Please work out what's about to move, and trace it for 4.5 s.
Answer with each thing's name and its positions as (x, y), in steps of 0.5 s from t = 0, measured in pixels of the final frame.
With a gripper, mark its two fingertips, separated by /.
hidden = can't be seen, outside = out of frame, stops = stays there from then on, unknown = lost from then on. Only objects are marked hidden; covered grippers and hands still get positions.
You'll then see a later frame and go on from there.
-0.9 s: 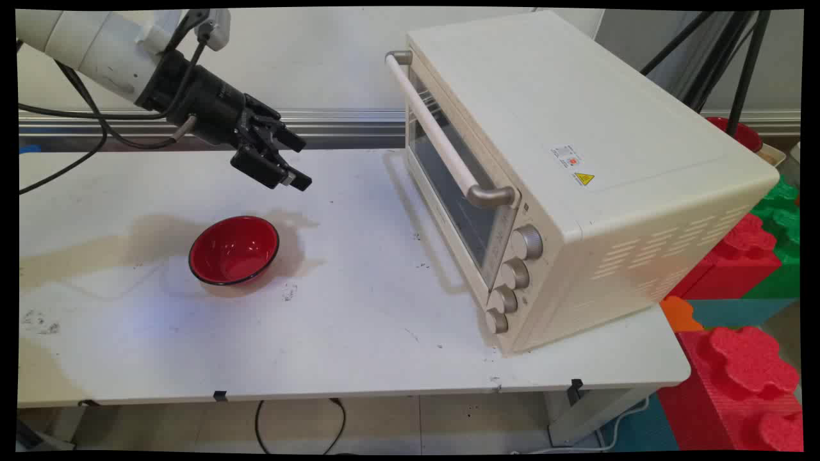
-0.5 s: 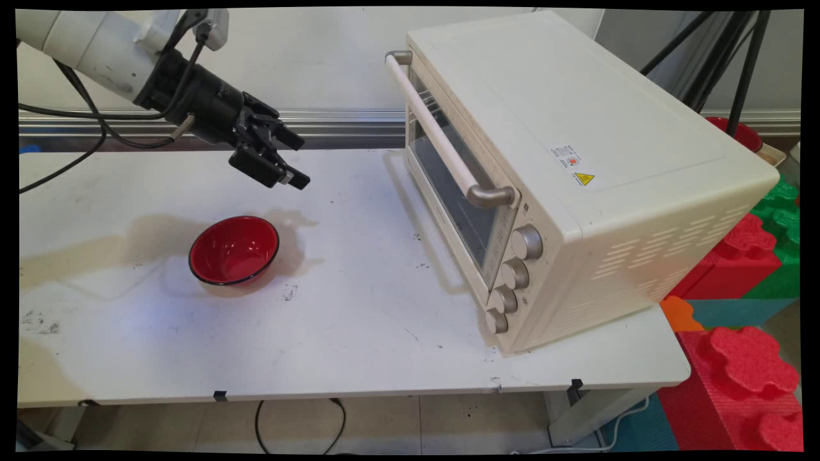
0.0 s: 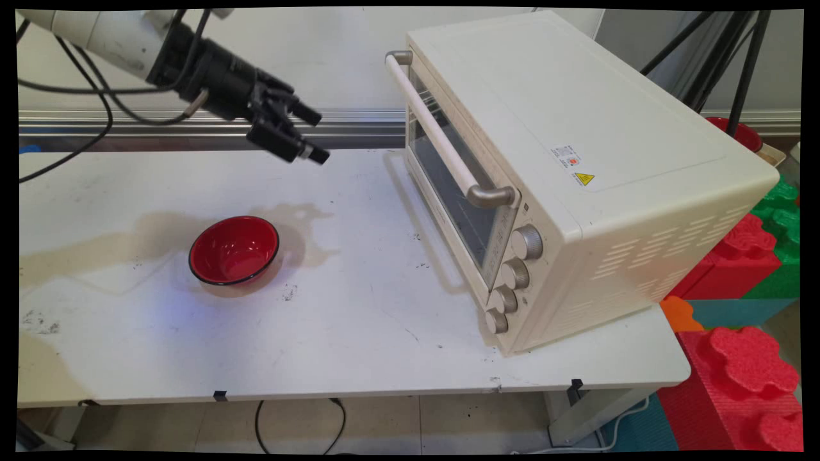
oven door with handle: (452, 166) (452, 166) (452, 166) (452, 166) (452, 166) (452, 166) (448, 168) (433, 176) (414, 188) (400, 200)
black robot gripper: (325, 159)/(318, 120) (367, 111)/(354, 76) (412, 91)/(395, 58) (435, 93)/(426, 74) (449, 102)/(439, 92) (453, 119)/(444, 110) (451, 133)/(443, 125) (425, 153)/(417, 144) (395, 179)/(389, 169) (369, 206)/(364, 195)

